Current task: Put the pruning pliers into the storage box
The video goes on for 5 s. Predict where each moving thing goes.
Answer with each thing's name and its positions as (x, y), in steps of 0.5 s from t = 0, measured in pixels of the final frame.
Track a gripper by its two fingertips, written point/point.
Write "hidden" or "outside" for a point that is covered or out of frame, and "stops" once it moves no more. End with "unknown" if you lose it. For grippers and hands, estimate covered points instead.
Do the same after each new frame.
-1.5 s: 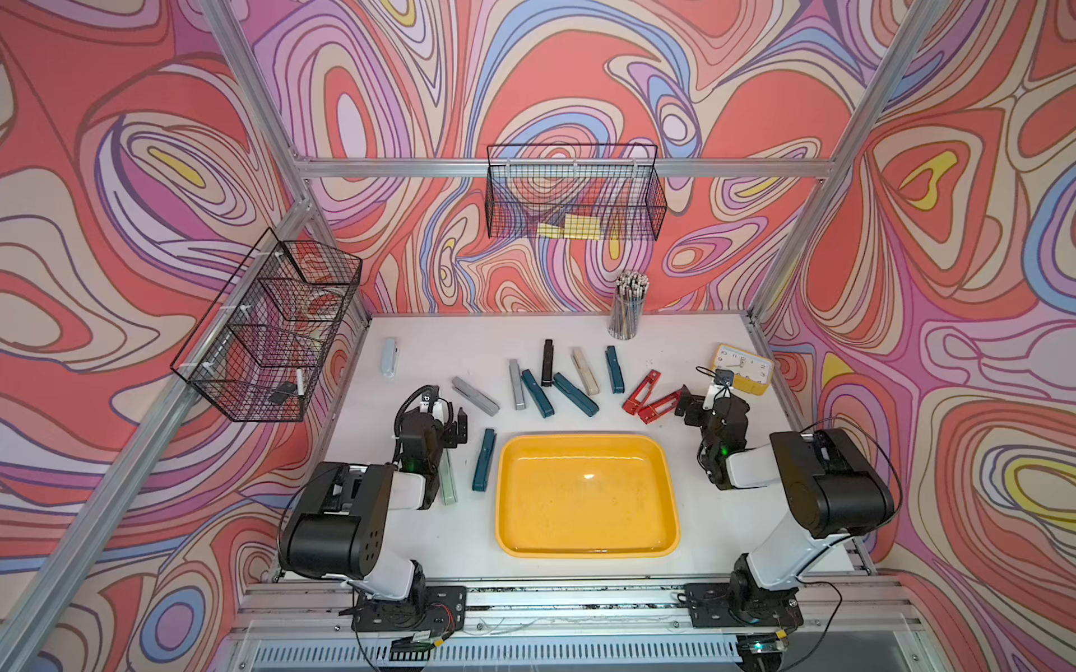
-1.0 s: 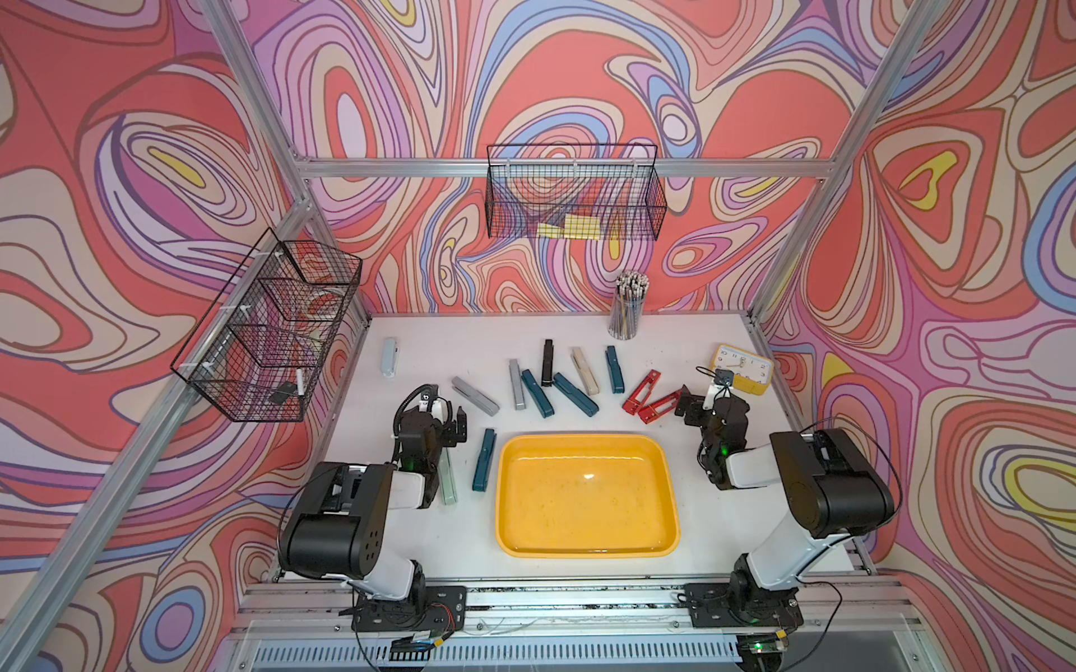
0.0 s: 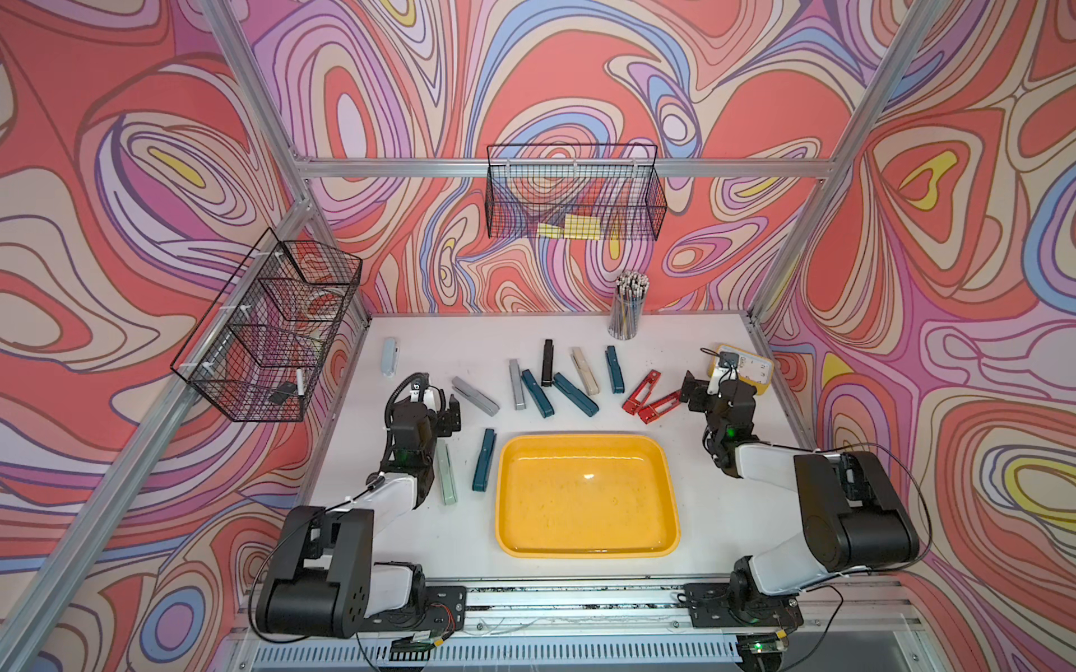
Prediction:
robot's left gripper: (411, 396)/(452, 395) (417, 377)/(451, 367) (421, 449)/(451, 434) (427, 474)/(454, 461) (434, 484)/(459, 473) (439, 490)/(458, 482) (442, 490)/(454, 485) (433, 475)/(446, 469) (435, 471)/(449, 465) (460, 458)/(474, 454) (481, 458)/(495, 456)
robot's right gripper: (688, 373)/(728, 377) (681, 352)/(720, 357) (609, 380)/(645, 378) (589, 395)/(625, 392) (583, 403)/(618, 399) (575, 417)/(609, 412) (551, 437)/(584, 428) (541, 460)/(571, 450) (535, 466)/(564, 456) (540, 468)/(571, 458) (557, 467)/(592, 457)

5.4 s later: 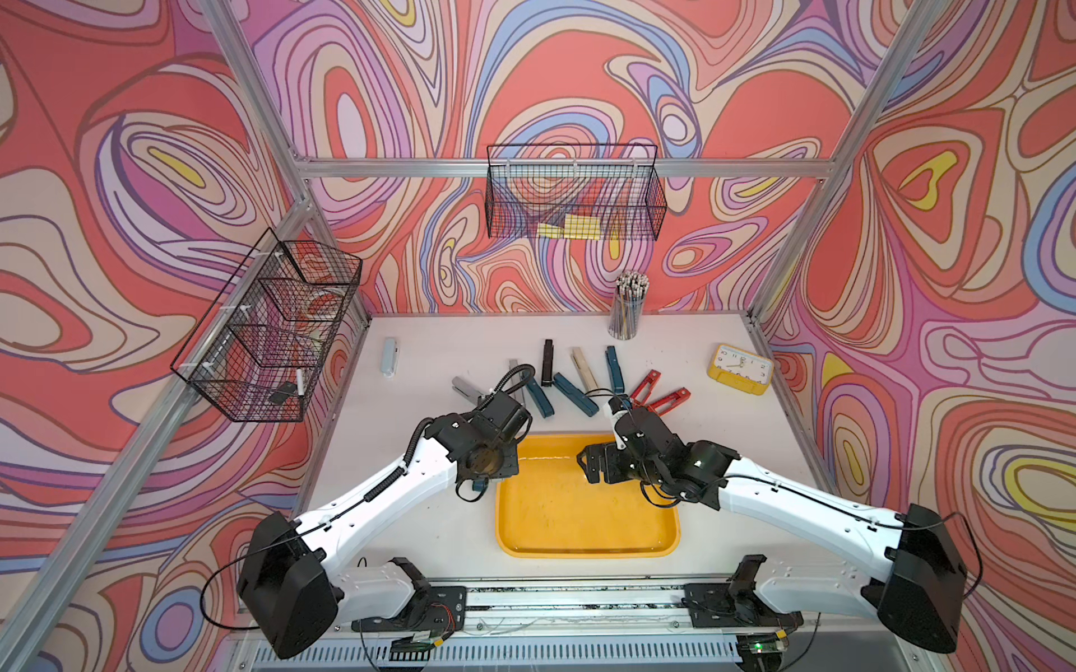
robot's left gripper: (492, 463)/(506, 462) (500, 468)/(514, 467) (510, 477)/(524, 476) (517, 482)/(531, 481) (520, 491)/(534, 490) (520, 499)/(533, 499) (519, 502)/(532, 502) (518, 504)/(532, 504) (517, 504)/(533, 504) (514, 497)/(535, 496) (531, 484)/(534, 484)
robot's right gripper: (579, 458)/(616, 450) (614, 462)/(656, 459) (634, 469)/(677, 470) (639, 476)/(682, 479) (636, 478)/(678, 480) (632, 479)/(674, 481) stops

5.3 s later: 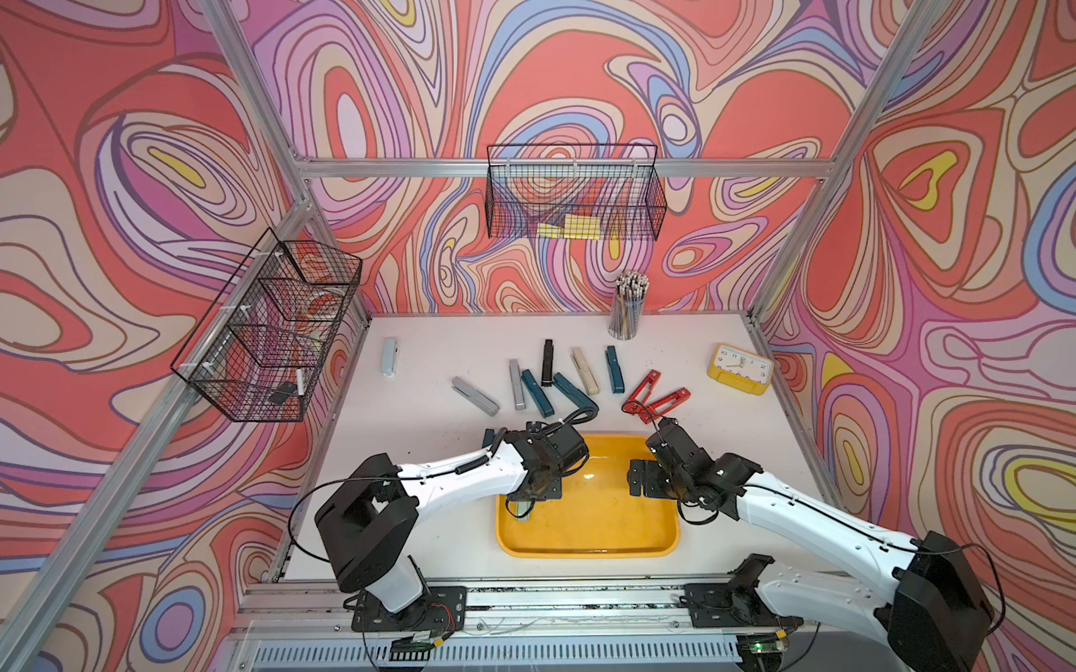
robot's left gripper: (535, 488)/(537, 487) (538, 488)/(540, 488) (535, 487)/(537, 487) (535, 487)/(537, 487) (527, 491)/(529, 491) (525, 489)/(527, 488) (522, 485)/(524, 485) (529, 481)/(531, 481) (510, 455)/(528, 453) (460, 462)/(484, 458) (455, 478)/(480, 475)

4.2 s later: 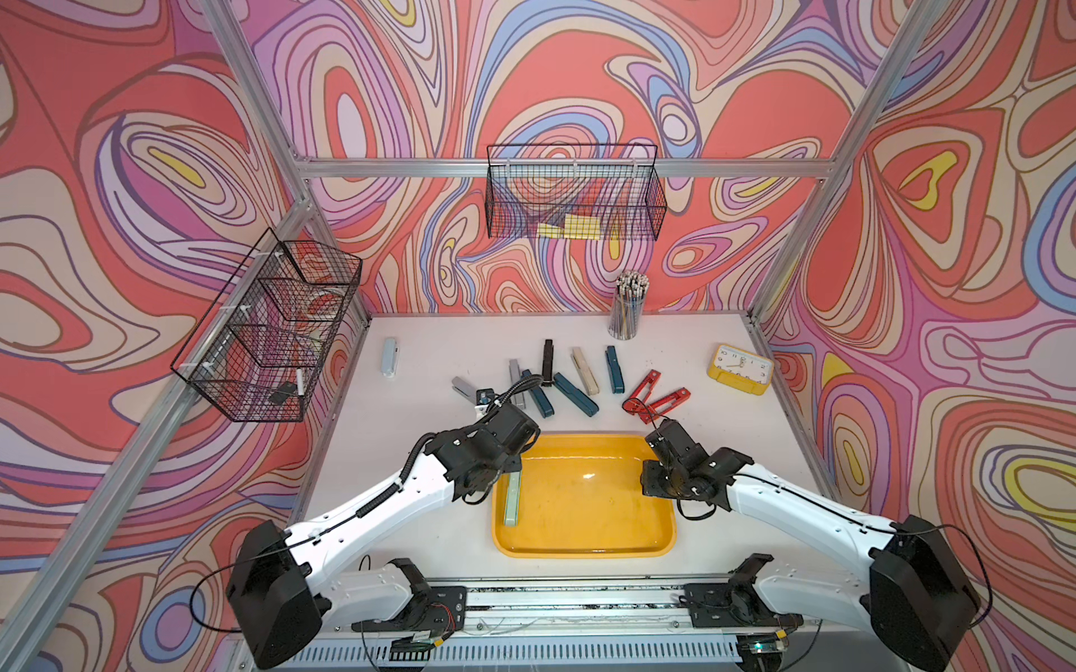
robot's left gripper: (486, 448)/(509, 446) (456, 466)/(482, 462) (463, 477)/(487, 474) (468, 477)/(492, 475) (469, 474)/(490, 472) (476, 474)/(486, 473) (467, 476)/(479, 474) (453, 475)/(467, 472) (468, 469)/(481, 467) (502, 463)/(516, 463) (528, 478)/(541, 478)
robot's right gripper: (641, 480)/(663, 481) (637, 477)/(671, 479) (629, 457)/(671, 459) (625, 454)/(667, 455) (624, 455)/(665, 456) (623, 455)/(664, 456) (621, 453)/(662, 454) (613, 450)/(652, 450) (602, 445)/(638, 444) stops

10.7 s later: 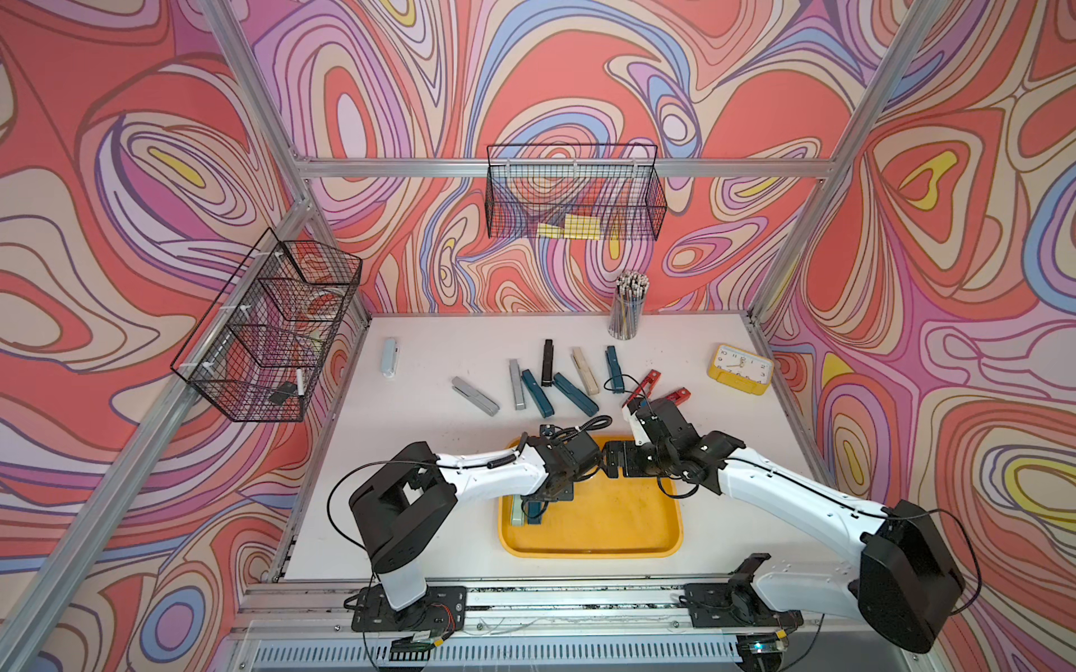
robot's left gripper: (545, 487)/(547, 487) (540, 488)/(542, 488) (545, 476)/(557, 476) (524, 459)/(552, 458) (516, 454)/(553, 451) (483, 455)/(521, 442) (487, 456)/(521, 440) (491, 459)/(523, 442) stops
robot's right gripper: (597, 461)/(633, 459) (597, 462)/(633, 459) (597, 462)/(633, 459) (589, 440)/(625, 437) (571, 412)/(605, 403) (554, 404)/(583, 393) (541, 403)/(567, 394) (535, 399)/(558, 393) (529, 399)/(550, 394) stops

